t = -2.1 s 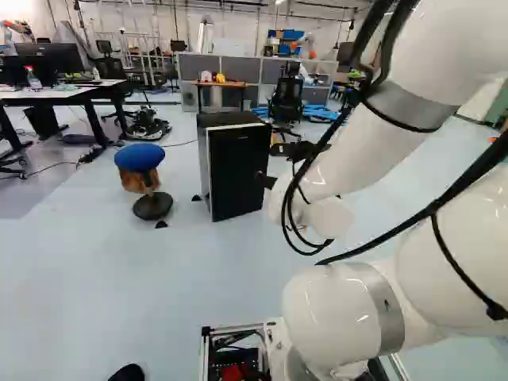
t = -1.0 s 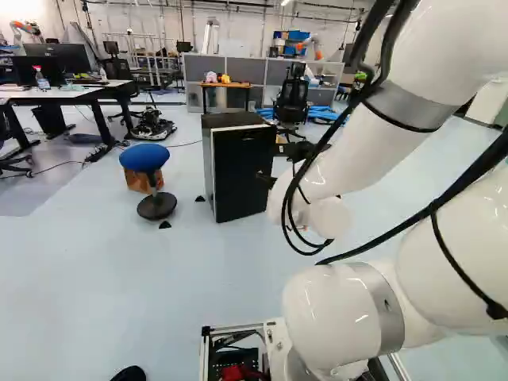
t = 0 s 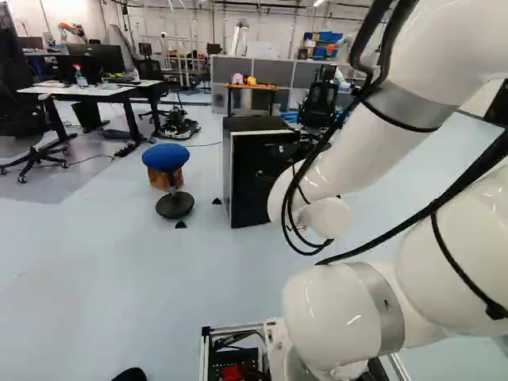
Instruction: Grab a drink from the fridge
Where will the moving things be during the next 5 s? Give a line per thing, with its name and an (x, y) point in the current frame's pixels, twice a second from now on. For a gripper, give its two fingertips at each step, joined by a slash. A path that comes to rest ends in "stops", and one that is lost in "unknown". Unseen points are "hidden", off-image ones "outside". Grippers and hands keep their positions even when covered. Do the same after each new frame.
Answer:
black mini fridge door: (263, 179) (270, 184) (277, 189) (278, 194) (280, 199) (282, 205) stops
robot's right gripper: (260, 172)/(295, 172) (260, 172)/(295, 172) (260, 172)/(295, 172) (260, 172)/(295, 172) (260, 172)/(295, 172) (260, 172)/(295, 172) (260, 172)/(295, 172) (255, 172)/(290, 172) (254, 171)/(288, 174) (249, 167)/(284, 172) (243, 166)/(278, 171)

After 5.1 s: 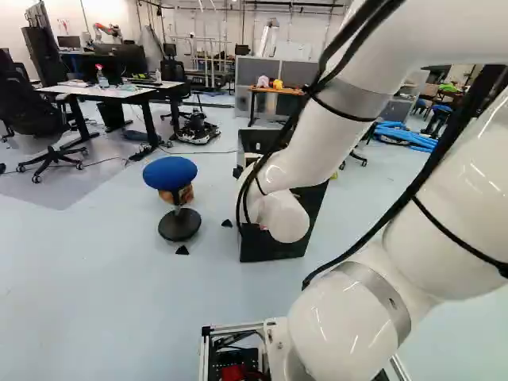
robot's right gripper: (242, 165)/(277, 170) (236, 164)/(270, 169) (232, 164)/(264, 169) (230, 163)/(261, 169) (232, 160)/(262, 167) (234, 158)/(263, 166) (238, 161)/(266, 170) (240, 162)/(267, 171) stops

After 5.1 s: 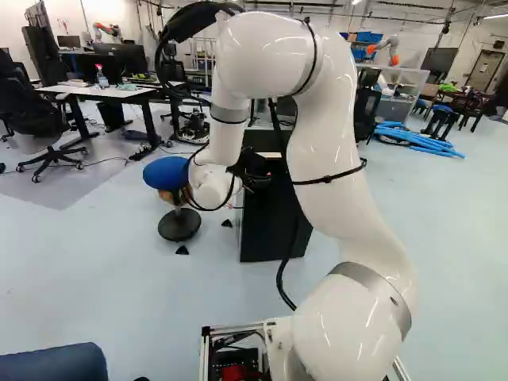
black mini fridge door: (283, 207) (283, 207) (283, 207) (283, 209) (285, 216) (288, 223) (289, 225) (291, 228) (296, 234) (304, 239) (310, 241)
robot's right gripper: (243, 162)/(268, 174) (245, 161)/(269, 174) (247, 161)/(271, 175) (251, 162)/(274, 178) (251, 167)/(275, 183) (254, 173)/(279, 190) (263, 176)/(288, 196) (272, 183)/(296, 205) (282, 192)/(305, 217) (291, 199)/(313, 228) (308, 202)/(325, 235)

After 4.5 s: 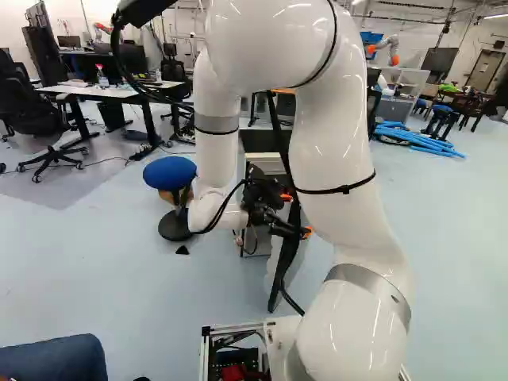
black mini fridge door: (304, 239) (310, 241) (324, 241) (336, 241) (347, 237) (356, 234) (361, 231) (364, 229) stops
robot's right gripper: (291, 199)/(313, 228) (308, 202)/(325, 235) (326, 210)/(331, 246) (341, 209)/(335, 242) (353, 205)/(339, 234) (363, 202)/(344, 226) (374, 198)/(352, 220) (374, 197)/(354, 221) (369, 187)/(363, 216) (355, 178)/(364, 208) (346, 173)/(364, 200)

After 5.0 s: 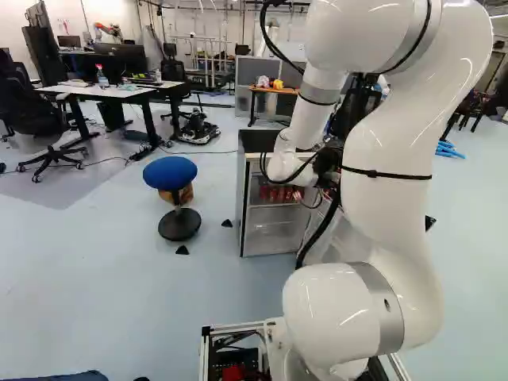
robot's right gripper: (346, 173)/(364, 200) (336, 169)/(361, 194) (324, 169)/(354, 189) (308, 177)/(341, 192) (290, 184)/(322, 193) (271, 191)/(302, 195) (259, 199)/(289, 199) (258, 205)/(288, 206) (258, 206)/(286, 206) (256, 203)/(284, 203) (255, 203)/(282, 203)

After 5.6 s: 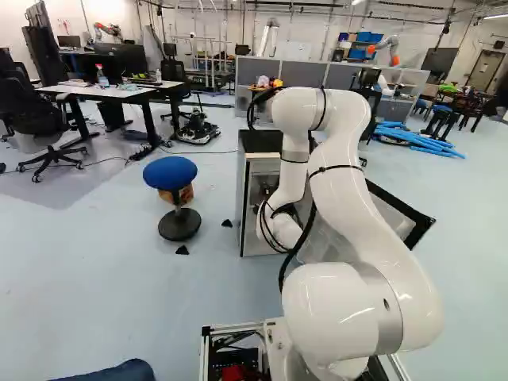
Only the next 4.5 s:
robot's right gripper: (258, 205)/(283, 205) (260, 206)/(285, 207) (259, 206)/(283, 207) (259, 203)/(282, 204) (259, 199)/(282, 200) (259, 196)/(281, 197) stops

